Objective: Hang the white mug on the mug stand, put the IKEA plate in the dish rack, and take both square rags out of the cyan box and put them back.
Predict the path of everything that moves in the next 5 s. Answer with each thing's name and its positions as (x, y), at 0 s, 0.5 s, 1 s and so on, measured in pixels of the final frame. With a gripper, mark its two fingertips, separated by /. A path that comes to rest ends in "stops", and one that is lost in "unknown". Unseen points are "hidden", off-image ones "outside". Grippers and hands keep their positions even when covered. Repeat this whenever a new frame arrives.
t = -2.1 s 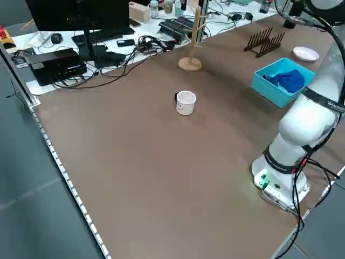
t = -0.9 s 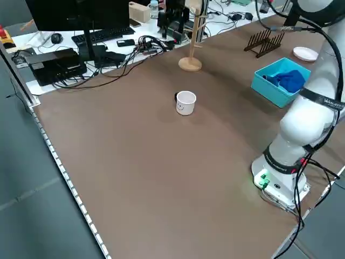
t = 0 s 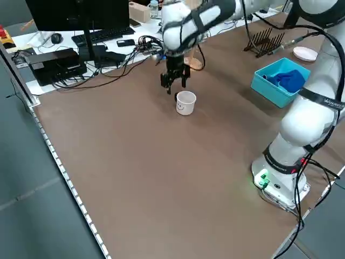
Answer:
white mug: (185, 103) (184, 99) (182, 95) (181, 91) (182, 65) (183, 47) (184, 44) (186, 41) (188, 40) (188, 42) (186, 43)
robot's left gripper: (183, 86)/(170, 93) (185, 101)/(174, 107) (182, 105)/(179, 106) (176, 89)/(175, 89) (180, 56)/(179, 57) (180, 43)/(179, 44) (182, 37)/(181, 38) (183, 37)/(182, 38) (186, 38)/(185, 39) (190, 37)/(185, 40) (192, 30)/(181, 38)
robot's right gripper: (312, 12)/(308, 15) (307, 33)/(303, 36) (304, 43)/(300, 46) (303, 44)/(300, 47) (303, 44)/(300, 48) (306, 41)/(303, 44) (307, 42)/(305, 45) (304, 44)/(302, 47) (302, 47)/(301, 49) (301, 48)/(301, 48) (302, 43)/(302, 44)

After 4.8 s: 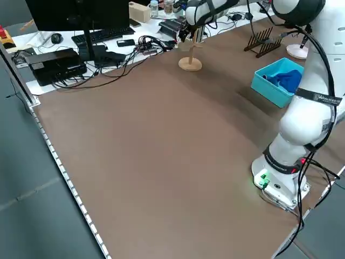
pale pink plate: (299, 52) hidden hidden hidden (292, 13) (286, 18) (279, 25) (277, 27) (277, 29) stops
blue rag with grey edging: (275, 83) (275, 83) (275, 83) (275, 83) (275, 83) (275, 83) (275, 83) (275, 82) (275, 80) (274, 79) (271, 62)
robot's left gripper: (192, 33)/(183, 40) (194, 28)/(183, 36) (205, 17)/(191, 22) (233, 17)/(219, 20) (267, 40)/(252, 41) (282, 56)/(267, 58) (283, 80)/(271, 82) (278, 85)/(267, 87) (274, 89)/(268, 90) (270, 84)/(269, 84) (271, 65)/(271, 65)
robot's right gripper: (301, 47)/(301, 47) (308, 25)/(308, 25) (313, 1)/(313, 1) outside outside (294, 2)/(293, 2) (291, 5)/(291, 5) (290, 7)/(289, 8) (288, 13)/(288, 14) (287, 16)/(286, 17) (291, 11)/(282, 20)

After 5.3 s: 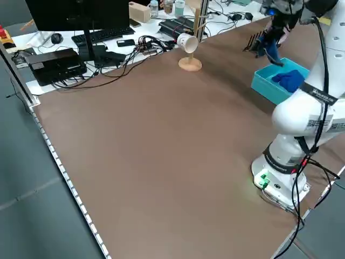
blue rag with grey edging: (269, 50) (247, 67) (224, 84) (209, 98) (194, 111) (180, 125) (183, 115) (196, 106) (212, 98) (203, 106) (187, 120)
deep blue rag: (289, 80) (289, 80) (289, 80) (289, 80) (289, 80) (289, 80) (289, 80) (289, 80) (289, 80) (292, 66) (296, 48)
robot's left gripper: (266, 49)/(266, 49) (236, 50)/(235, 50) (222, 81)/(221, 81) (219, 100)/(218, 100) (205, 112)/(204, 112) (177, 125)/(176, 125) (181, 118)/(180, 118) (202, 103)/(201, 103) (216, 97)/(215, 97) (206, 106)/(205, 106) (189, 120)/(188, 120)
robot's right gripper: (291, 5)/(281, 17) outside/(285, 6) outside outside (300, 12)/(295, 12) (298, 43)/(291, 44) (301, 61)/(295, 63) (300, 69)/(293, 71) (294, 76)/(289, 78) (290, 70)/(290, 70) (301, 35)/(301, 35)

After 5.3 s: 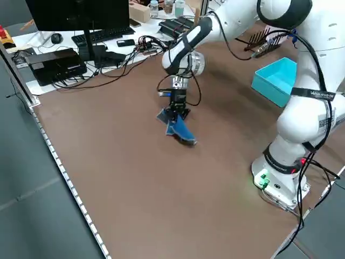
blue rag with grey edging: (177, 127) (198, 104) (219, 80) (239, 56) (253, 61) (267, 66) (281, 71) (278, 78) (275, 85) stops
deep blue rag: (298, 38) (301, 38) (305, 38) (308, 38) (301, 41) (293, 43) (286, 45) (291, 46) (296, 47) (301, 34) (306, 20)
robot's left gripper: (177, 128)/(176, 128) (181, 117)/(180, 117) (204, 88)/(203, 88) (241, 59)/(240, 59) (268, 53)/(267, 54) (284, 67)/(283, 67) (286, 72)/(285, 72) (286, 70)/(280, 72) (280, 61)/(274, 63) (262, 25)/(250, 29) (233, 4)/(219, 7)
robot's right gripper: (307, 19)/(307, 19) (314, 12)/(313, 12) (312, 19)/(312, 19) (313, 31)/(313, 32) (310, 43)/(310, 43) (299, 47)/(299, 47) (293, 51)/(293, 51) (300, 46)/(300, 47) (307, 41)/(307, 41) (314, 13)/(314, 13) (311, 6)/(311, 6)

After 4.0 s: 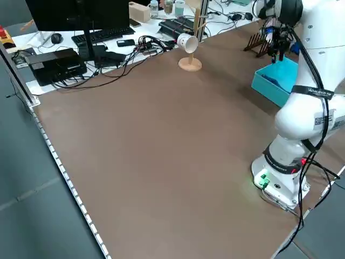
deep blue rag: (296, 47) (301, 34) (306, 20) (303, 29) (298, 44) (295, 57) (295, 68) (293, 78) (290, 81) stops
robot's left gripper: (280, 61)/(274, 63) (262, 25)/(250, 29) (233, 4)/(219, 7) outside outside outside/(194, 3) outside/(193, 0) stops
robot's right gripper: (307, 41)/(307, 41) (314, 13)/(314, 13) (311, 6)/(311, 6) (307, 12)/(307, 12) (300, 33)/(300, 33) (303, 53)/(302, 53) (304, 60)/(303, 60) (305, 59)/(299, 61) (296, 34)/(285, 33) (299, 8)/(290, 8) outside

